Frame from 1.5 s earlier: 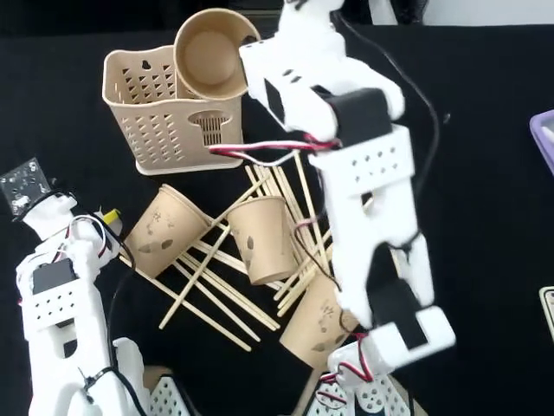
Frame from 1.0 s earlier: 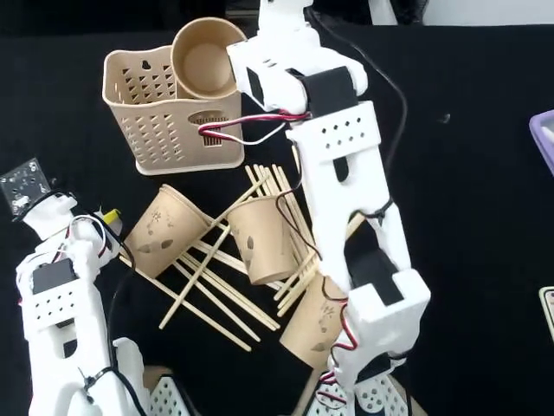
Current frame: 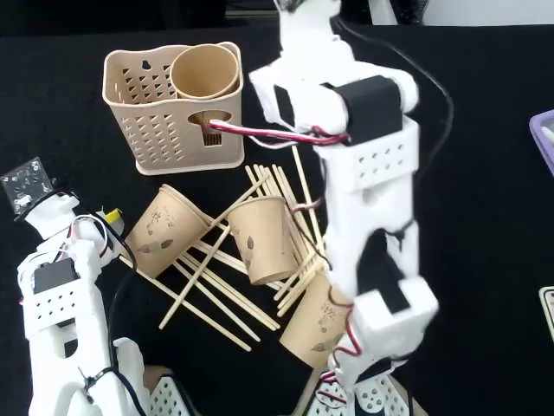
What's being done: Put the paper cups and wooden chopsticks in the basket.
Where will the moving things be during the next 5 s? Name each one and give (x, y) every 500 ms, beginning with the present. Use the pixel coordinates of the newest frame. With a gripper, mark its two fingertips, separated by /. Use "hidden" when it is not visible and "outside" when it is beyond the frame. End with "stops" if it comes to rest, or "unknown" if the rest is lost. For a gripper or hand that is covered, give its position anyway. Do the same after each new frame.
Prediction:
brown paper cup: (323, 322) (323, 322) (323, 322) (321, 324) (316, 279) (348, 225) (415, 212) (441, 218) (433, 215) (387, 174) (317, 114)
brown paper cup: (263, 239) (263, 239) (263, 239) (263, 239) (256, 226) (255, 215) stops
wooden chopstick: (313, 214) (313, 214) (313, 214) (313, 214) (332, 207) (356, 196) (363, 193) stops
right gripper: (268, 75)/(294, 69) (299, 172)/(323, 165) (329, 270)/(351, 260) (343, 300)/(354, 285) (338, 261)/(348, 250) (372, 211)/(380, 202) (441, 201)/(447, 191) (468, 206)/(474, 195) (454, 200)/(460, 190) (397, 161)/(404, 156) (317, 107)/(323, 109)

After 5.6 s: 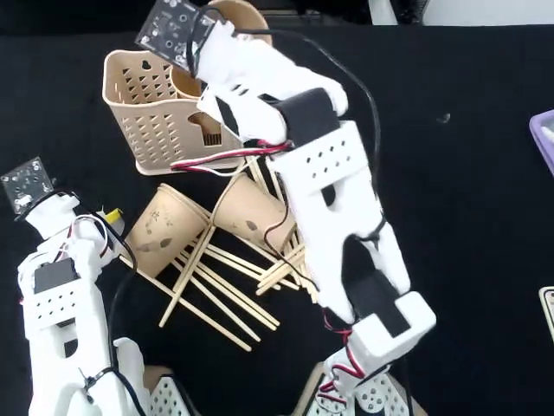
brown paper cup: (233, 42) (225, 49) (218, 57) hidden hidden hidden hidden (205, 83) stops
brown paper cup: (255, 213) (255, 213) (255, 213) (255, 213) (255, 213) (255, 213) (255, 213) (256, 221) (263, 235) (266, 240) (265, 240)
right gripper: (221, 42)/(225, 53) (210, 46)/(216, 54) (200, 50)/(208, 56) (169, 50)/(191, 48) (156, 66)/(186, 59) (176, 107)/(202, 100) (196, 147)/(219, 141) (225, 178)/(243, 170) (263, 178)/(279, 171) (287, 176)/(303, 170) (257, 180)/(273, 173)

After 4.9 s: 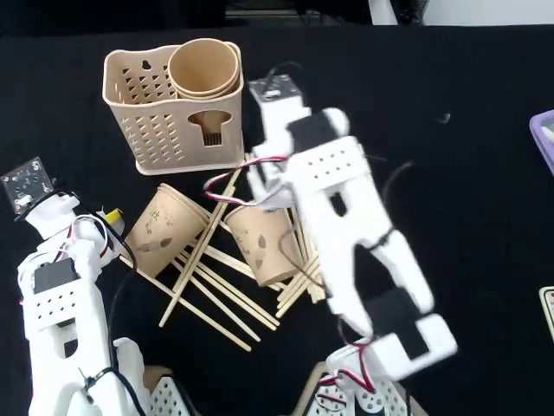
brown paper cup: (265, 240) (266, 240) (260, 255) (247, 271) (234, 287) (227, 282) (225, 273) (229, 252) (245, 230) (338, 235) (361, 243)
nested pair of brown paper cups: (165, 230) (165, 230) (165, 230) (165, 230) (165, 230) (165, 230) (165, 230) (164, 229) (123, 219) (114, 217) (114, 217)
wooden chopstick: (197, 257) (197, 257) (197, 257) (197, 257) (197, 257) (197, 257) (197, 257) (197, 257) (188, 252) stops
wooden chopstick: (209, 225) (209, 225) (209, 225) (209, 225) (209, 225) (209, 225) (209, 225) (209, 225) (197, 219) stops
left gripper: (119, 212)/(109, 212) (119, 212)/(109, 212) (119, 212)/(109, 212) (119, 212)/(109, 212) (119, 212)/(109, 212) (108, 211)/(97, 212) (91, 212)/(79, 213) stops
right gripper: (262, 177)/(279, 169) (236, 195)/(252, 187) (244, 201)/(259, 192) (280, 215)/(295, 208) (316, 230)/(331, 224) (252, 287)/(262, 271) (231, 305)/(241, 290) (244, 276)/(251, 267) (271, 240)/(279, 233) (360, 234)/(369, 228) (384, 234)/(393, 228)

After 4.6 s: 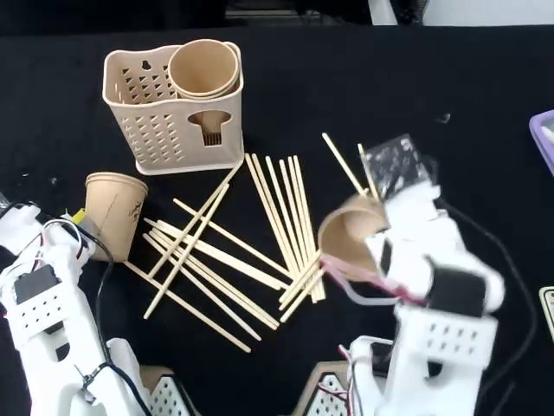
brown paper cup: (360, 237) (362, 244) (363, 251) (352, 242) (287, 171) (223, 101) (190, 60) (203, 65) (202, 67) (202, 74) (203, 76)
right gripper: (381, 234)/(390, 228) (384, 235)/(394, 229) (388, 235)/(398, 229) (378, 222)/(388, 216) (314, 152)/(325, 147) (250, 82)/(262, 79) (216, 42)/(228, 39) (222, 47)/(236, 42) (212, 41)/(233, 38) (189, 30)/(220, 32) (208, 69)/(233, 64)

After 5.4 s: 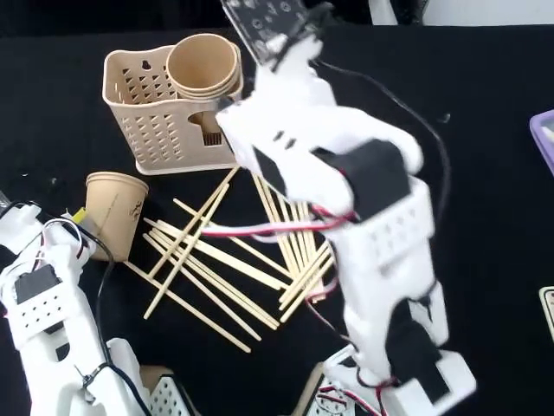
nested pair of brown paper cups: (114, 217) (109, 217) (108, 218) (108, 218) (108, 218) (108, 218) (101, 231) (92, 248) (64, 258) (23, 263) (24, 255)
left gripper: (87, 211)/(75, 213) (59, 188)/(44, 195) (61, 160)/(45, 174) (96, 150)/(80, 153) (98, 163)/(83, 160) (101, 176)/(86, 167) (87, 191)/(72, 185) (69, 207)/(55, 206) (39, 224)/(30, 225) (0, 241)/(0, 244) (10, 234)/(4, 235)
right gripper: (222, 101)/(244, 90) (322, 142)/(338, 135) (370, 182)/(382, 179) (368, 230)/(378, 227) (365, 233)/(375, 230) (362, 236)/(371, 233) (359, 235)/(368, 233) (356, 234)/(366, 231) (345, 229)/(354, 227) (328, 223)/(338, 220) (296, 228)/(306, 225)

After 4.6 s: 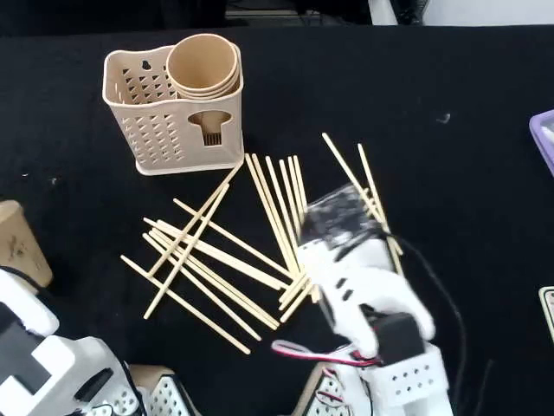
nested pair of brown paper cups: (10, 250) (27, 256) (38, 258) (30, 243) (6, 164) (48, 50) (126, 52) (191, 57) (202, 70) stops
left gripper: (0, 230)/(0, 233) (12, 235)/(5, 235) (20, 237)/(9, 235) (20, 236)/(9, 233) outside (25, 66)/(15, 72) (106, 58)/(92, 61) (176, 49)/(159, 49) (190, 44)/(170, 43) (183, 39)/(160, 33) (162, 34)/(139, 23)
right gripper: (305, 230)/(314, 226) (294, 228)/(303, 225) (287, 227)/(297, 224) (287, 227)/(297, 225) (290, 227)/(299, 224) (300, 224)/(310, 221) stops

